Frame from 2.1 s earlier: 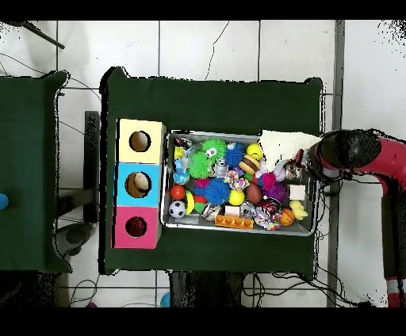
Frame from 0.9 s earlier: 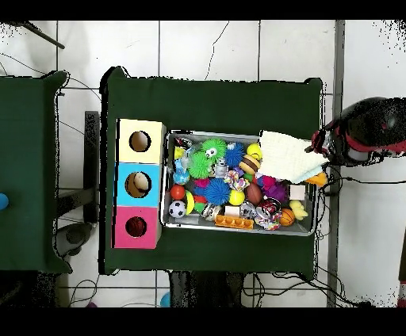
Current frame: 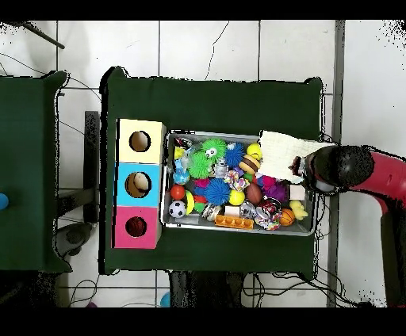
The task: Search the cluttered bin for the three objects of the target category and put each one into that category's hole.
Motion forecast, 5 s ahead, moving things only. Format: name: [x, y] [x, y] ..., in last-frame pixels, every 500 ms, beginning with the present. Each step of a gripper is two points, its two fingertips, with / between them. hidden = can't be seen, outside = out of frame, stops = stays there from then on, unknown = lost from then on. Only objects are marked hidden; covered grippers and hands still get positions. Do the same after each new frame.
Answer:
gripper: [296, 168]/[308, 170] [290, 183]/[302, 185] [285, 201]/[297, 203] [292, 208]/[303, 211] [293, 208]/[304, 211] [288, 202]/[298, 204] [286, 203]/[297, 205] [291, 205]/[302, 208] [291, 206]/[302, 208] [291, 206]/[301, 209] [294, 210]/[305, 213]

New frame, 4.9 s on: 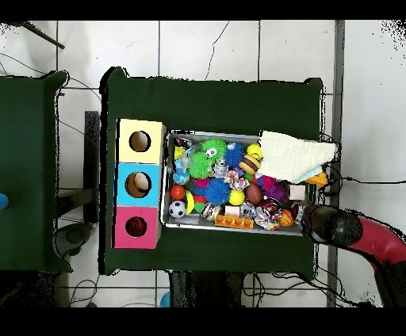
gripper: [293, 210]/[304, 212] [297, 213]/[307, 215] [294, 214]/[305, 217] [293, 211]/[304, 214] [292, 207]/[303, 209] [290, 200]/[301, 201] [294, 201]/[294, 201] [296, 202]/[296, 202] [304, 221]/[304, 221] [311, 227]/[311, 227] [313, 222]/[313, 222]

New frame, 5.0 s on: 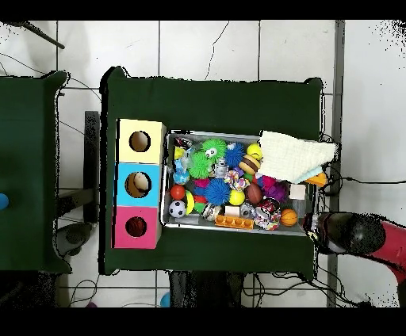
gripper: [313, 223]/[313, 223] [301, 209]/[301, 209] [280, 197]/[280, 197] [248, 183]/[249, 183] [216, 171]/[216, 171] [194, 176]/[194, 176] [179, 198]/[179, 198] [172, 210]/[172, 210] [155, 226]/[155, 226] [140, 232]/[140, 232] [141, 233]/[141, 233]

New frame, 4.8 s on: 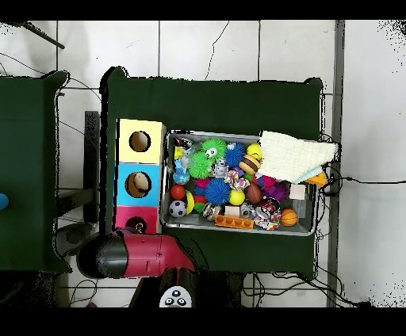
gripper: [141, 234]/[141, 234] [142, 231]/[142, 231] [142, 229]/[142, 229] [142, 229]/[142, 229] [142, 227]/[142, 227] [143, 223]/[143, 223] [142, 222]/[142, 222] [142, 221]/[142, 221] stops

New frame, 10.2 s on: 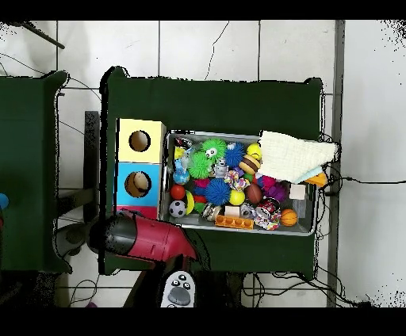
gripper: [141, 219]/[141, 219] [138, 220]/[144, 223] [136, 221]/[145, 226] [141, 219]/[141, 219] [141, 219]/[141, 219] [138, 221]/[144, 224] [136, 221]/[145, 225] [140, 220]/[142, 221] [141, 217]/[141, 217] [140, 216]/[142, 217] [134, 205]/[146, 211]

